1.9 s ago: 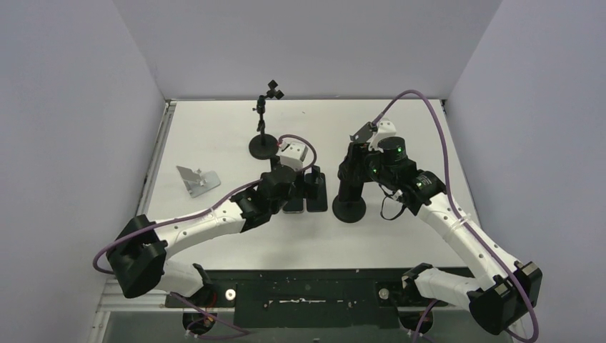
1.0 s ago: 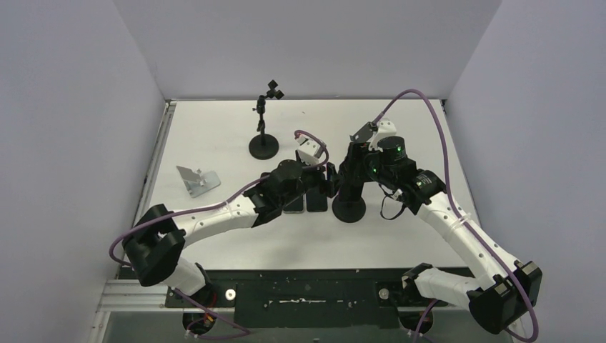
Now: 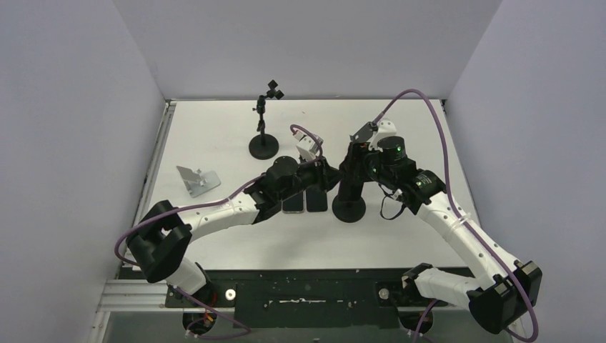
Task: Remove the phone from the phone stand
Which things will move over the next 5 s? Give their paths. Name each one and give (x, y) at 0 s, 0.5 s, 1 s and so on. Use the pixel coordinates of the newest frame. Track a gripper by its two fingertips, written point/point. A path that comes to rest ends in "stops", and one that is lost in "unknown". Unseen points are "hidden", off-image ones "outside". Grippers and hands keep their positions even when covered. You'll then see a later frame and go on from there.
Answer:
robot's left gripper: (339, 171)/(344, 173) (336, 172)/(340, 173) (332, 169)/(333, 169) (325, 168)/(338, 176) (331, 174)/(341, 181) (334, 172)/(343, 178) (338, 174)/(340, 176) (335, 173)/(338, 174) (330, 171)/(332, 171) (336, 176)/(336, 176) (322, 166)/(327, 171)
robot's right gripper: (343, 166)/(364, 165) (341, 167)/(363, 165) (341, 166)/(362, 165) (341, 166)/(363, 166) (341, 166)/(362, 165) (341, 166)/(362, 165) (341, 166)/(362, 165) (338, 164)/(359, 164) (349, 167)/(351, 167) (349, 168)/(352, 168) (347, 176)/(350, 175)

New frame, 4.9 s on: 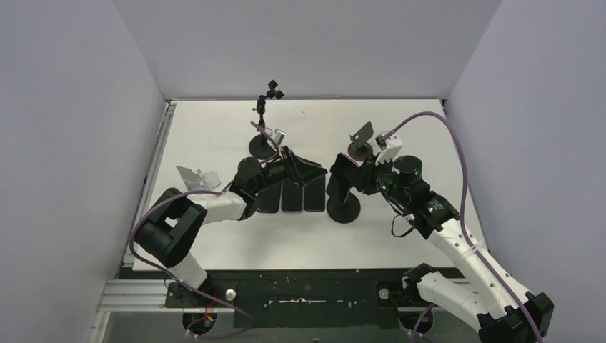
robot's left gripper: (322, 166)/(327, 170) (326, 170)/(329, 180) (327, 190)/(330, 199) (333, 196)/(334, 198) (339, 194)/(340, 195) (341, 191)/(342, 192) (341, 190)/(342, 191) (341, 190)/(342, 191) (341, 190)/(342, 191) (325, 176)/(334, 181) (324, 171)/(332, 176)
robot's right gripper: (348, 174)/(351, 173) (343, 180)/(346, 178) (344, 180)/(346, 178) (342, 178)/(344, 176) (339, 173)/(361, 164) (328, 170)/(358, 161) (330, 165)/(360, 158) (325, 168)/(354, 159) stops

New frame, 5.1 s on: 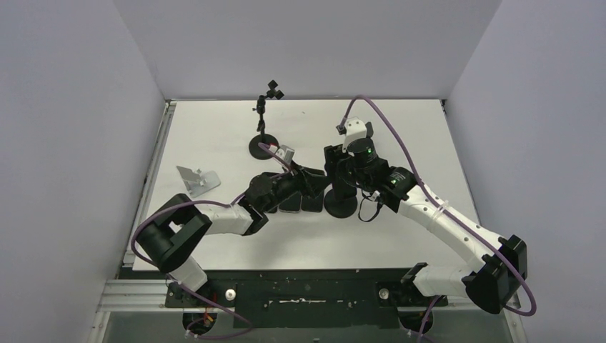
black phone with purple edge: (339, 171) (340, 172) (340, 174) (340, 175) (339, 178) (332, 183) (328, 177) (322, 180) (319, 179) (289, 176) (247, 180)
robot's left gripper: (325, 171)/(333, 177) (332, 173)/(333, 174) (330, 173)/(331, 174) (330, 173)/(332, 174) (331, 174)/(332, 175) (328, 174)/(331, 175) (301, 170)/(307, 178) (314, 181)/(323, 191) (318, 188)/(319, 189) (281, 183)/(282, 184) (243, 190)/(244, 190)
robot's right gripper: (327, 166)/(349, 159) (327, 166)/(349, 160) (327, 165)/(348, 162) (328, 166)/(348, 162) (329, 167)/(348, 163) (321, 170)/(337, 165) (318, 162)/(334, 157) (312, 165)/(329, 162) (311, 165)/(329, 162) (304, 164)/(328, 158) (317, 163)/(342, 155)

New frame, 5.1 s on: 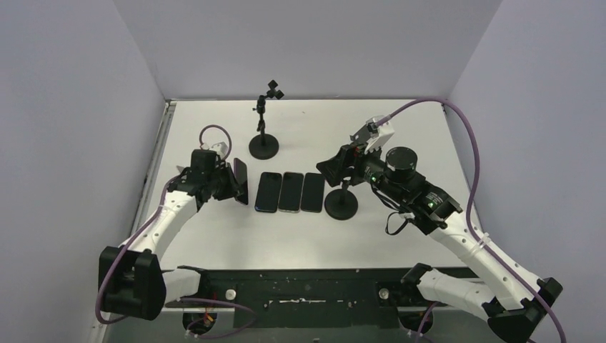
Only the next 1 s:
black phone with purple edge: (241, 181) (246, 192) (247, 189)

